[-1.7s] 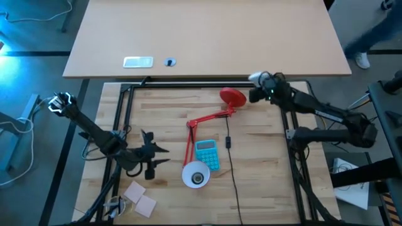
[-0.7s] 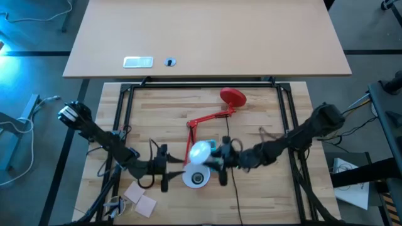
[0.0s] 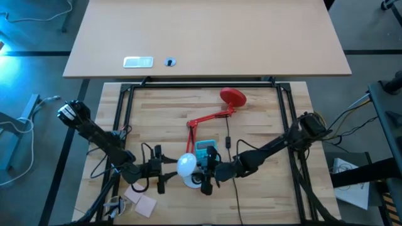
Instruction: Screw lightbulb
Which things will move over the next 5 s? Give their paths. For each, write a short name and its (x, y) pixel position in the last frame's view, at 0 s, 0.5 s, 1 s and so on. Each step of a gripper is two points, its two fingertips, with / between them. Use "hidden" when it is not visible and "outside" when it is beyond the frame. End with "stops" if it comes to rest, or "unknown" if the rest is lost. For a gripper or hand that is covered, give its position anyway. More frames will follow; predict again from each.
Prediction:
white light bulb: (187, 165) (191, 169) (191, 171) (190, 169) (192, 170) (193, 173) (193, 169) (193, 172) stops
right gripper: (193, 163)/(190, 175) (196, 167)/(193, 181) (196, 169)/(192, 182) (197, 164)/(193, 175) (198, 161)/(195, 172) (198, 164)/(196, 179) (201, 159)/(197, 171) (201, 162)/(199, 176) stops

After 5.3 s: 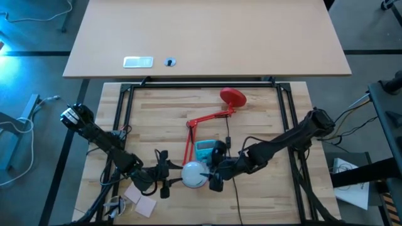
right gripper: (203, 161)/(199, 174) (205, 163)/(202, 174) (207, 164)/(204, 174) (205, 161)/(203, 167) (204, 164)/(201, 176) (205, 167)/(204, 182) (205, 166)/(203, 183) (205, 165)/(204, 180) (205, 163)/(203, 177) (201, 164)/(201, 179) (197, 172)/(200, 188)

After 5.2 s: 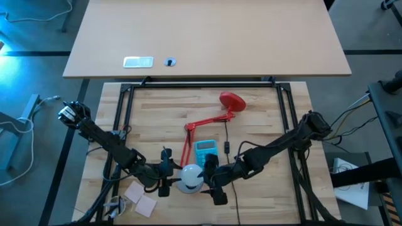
white light bulb: (192, 175) (189, 173) (187, 171) (187, 171) (187, 171) (186, 173) (186, 173) (185, 166) (185, 166) (186, 168) (186, 171)
left gripper: (183, 168)/(182, 180) (178, 174)/(178, 184) (173, 180)/(173, 189) (174, 179)/(174, 189) (180, 185)/(180, 196) (179, 184)/(181, 194) (178, 180)/(180, 190) (180, 176)/(181, 186) stops
right gripper: (197, 176)/(200, 192) (197, 168)/(197, 180) (197, 159)/(194, 168) (193, 159)/(189, 170) (192, 159)/(188, 171) (190, 160)/(188, 173) (188, 162)/(187, 176) (188, 163)/(189, 178) (190, 146)/(185, 161) (187, 155)/(185, 169) (187, 164)/(186, 180)

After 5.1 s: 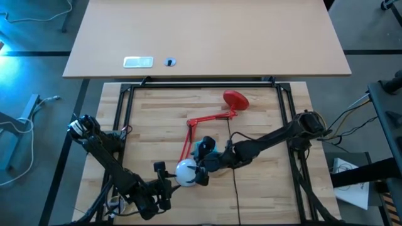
left gripper: (177, 175)/(181, 185) (177, 172)/(180, 182) (176, 169)/(179, 179) (175, 166)/(177, 176) (172, 164)/(175, 173) (177, 169)/(178, 179) (177, 169)/(179, 179) (177, 169)/(178, 180) (177, 171)/(180, 182) (177, 171)/(180, 182) (177, 168)/(179, 179)
right gripper: (187, 166)/(186, 182) (187, 167)/(186, 182) (187, 167)/(187, 183) (187, 166)/(187, 180) (191, 157)/(188, 169) (191, 157)/(188, 169) (191, 157)/(188, 169) (191, 157)/(188, 169) (193, 156)/(190, 169) (202, 155)/(201, 168) (201, 160)/(199, 172)

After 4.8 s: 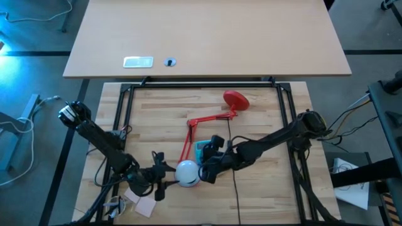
left gripper: (177, 171)/(180, 181) (176, 164)/(177, 175) (175, 163)/(176, 174) (176, 164)/(176, 174) (176, 161)/(176, 171) (175, 161)/(177, 171) (174, 158)/(175, 169) (173, 161)/(175, 172) (170, 159)/(172, 169) (173, 163)/(175, 173) (168, 156)/(170, 166)

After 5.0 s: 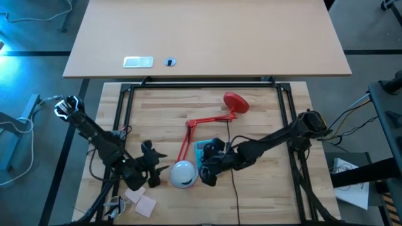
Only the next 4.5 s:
left gripper: (168, 156)/(170, 166) (170, 156)/(172, 166) (168, 159)/(169, 170) (163, 169)/(163, 180) (162, 171)/(163, 181) (163, 170)/(165, 180) (164, 172)/(164, 182) (165, 175)/(165, 183) (170, 180)/(170, 182) (173, 178)/(173, 180)

